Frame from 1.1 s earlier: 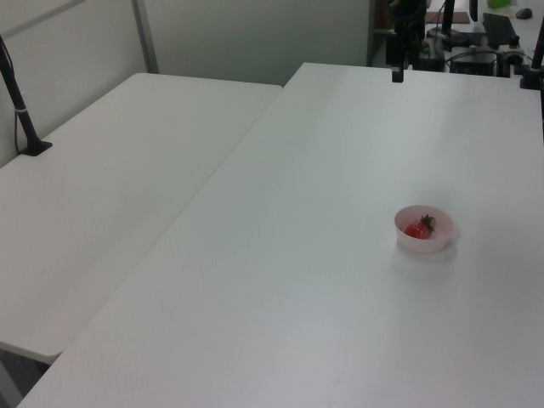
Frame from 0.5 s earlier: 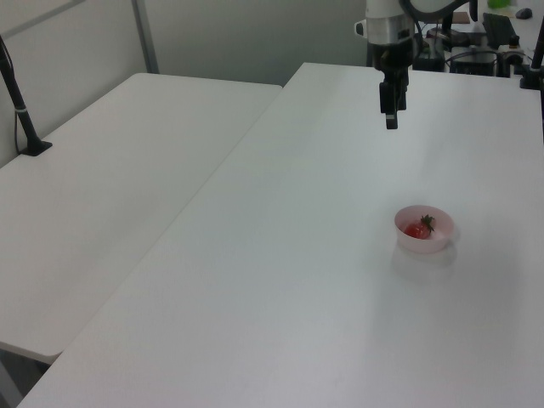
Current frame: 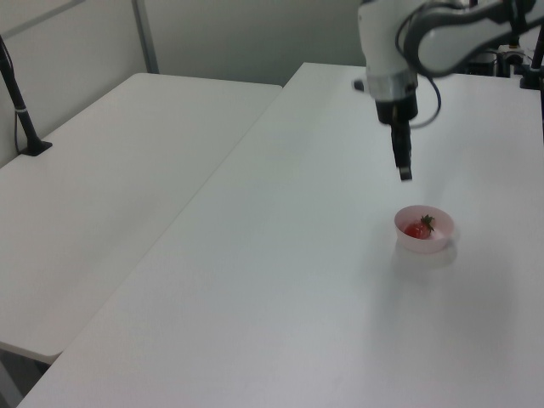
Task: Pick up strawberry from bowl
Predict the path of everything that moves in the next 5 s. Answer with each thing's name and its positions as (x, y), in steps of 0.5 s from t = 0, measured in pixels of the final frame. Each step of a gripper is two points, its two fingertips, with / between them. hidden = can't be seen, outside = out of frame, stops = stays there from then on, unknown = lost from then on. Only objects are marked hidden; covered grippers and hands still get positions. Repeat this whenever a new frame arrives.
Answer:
red strawberry: (419, 229) (419, 229) (419, 229) (416, 229) (417, 228) (418, 221) (421, 187) (431, 159) (442, 175) stops
gripper: (406, 156)/(406, 177) (415, 191)/(420, 211) (413, 211)/(420, 232) (411, 224)/(420, 245) (413, 229)/(418, 241) (412, 225)/(416, 237) (414, 181)/(419, 190) (434, 148)/(438, 156) (439, 174)/(444, 183) (421, 126)/(422, 146) (415, 60)/(409, 77)

